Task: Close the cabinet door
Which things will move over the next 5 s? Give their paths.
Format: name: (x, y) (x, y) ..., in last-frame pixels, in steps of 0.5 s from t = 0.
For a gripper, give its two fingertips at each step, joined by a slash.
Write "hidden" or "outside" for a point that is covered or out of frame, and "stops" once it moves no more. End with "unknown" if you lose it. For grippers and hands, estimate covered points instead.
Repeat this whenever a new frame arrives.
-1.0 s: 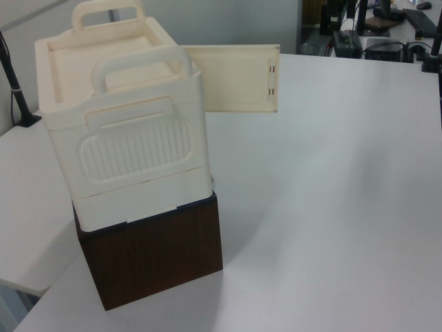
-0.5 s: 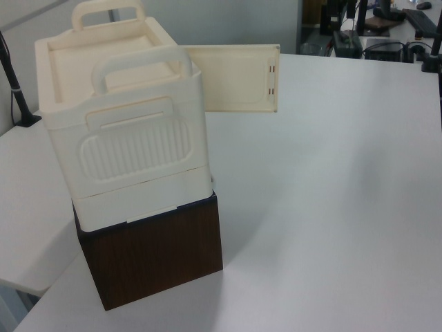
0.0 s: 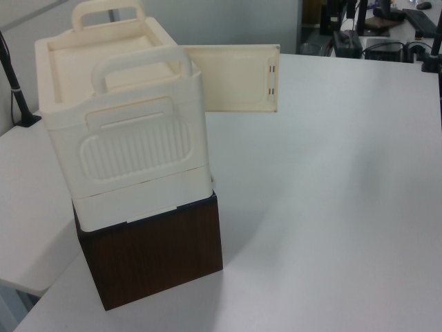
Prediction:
cream cabinet door: (224, 78) (224, 78) (224, 78) (224, 78) (224, 78) (224, 78) (224, 79) (221, 86) (211, 94) (207, 96) (200, 99)
gripper: (351, 18)/(337, 30) (350, 19)/(336, 30) (344, 29)/(339, 33) (335, 39)/(335, 39) (310, 56)/(310, 56) (280, 78)/(279, 78) (267, 90)/(267, 90) (259, 106)/(259, 106) (247, 123)/(247, 123) (230, 128)/(229, 128) (212, 124)/(212, 124)

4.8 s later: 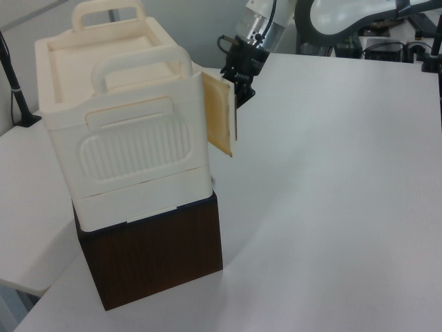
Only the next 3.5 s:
cream cabinet door: (202, 98) (195, 100) (189, 102) stops
gripper: (214, 124)/(213, 124) (204, 126)/(203, 126) (192, 122)/(191, 122) (189, 126)/(188, 126) (192, 131)/(191, 130) (246, 140)/(245, 140) (301, 83)/(296, 86) (327, 51)/(312, 62)

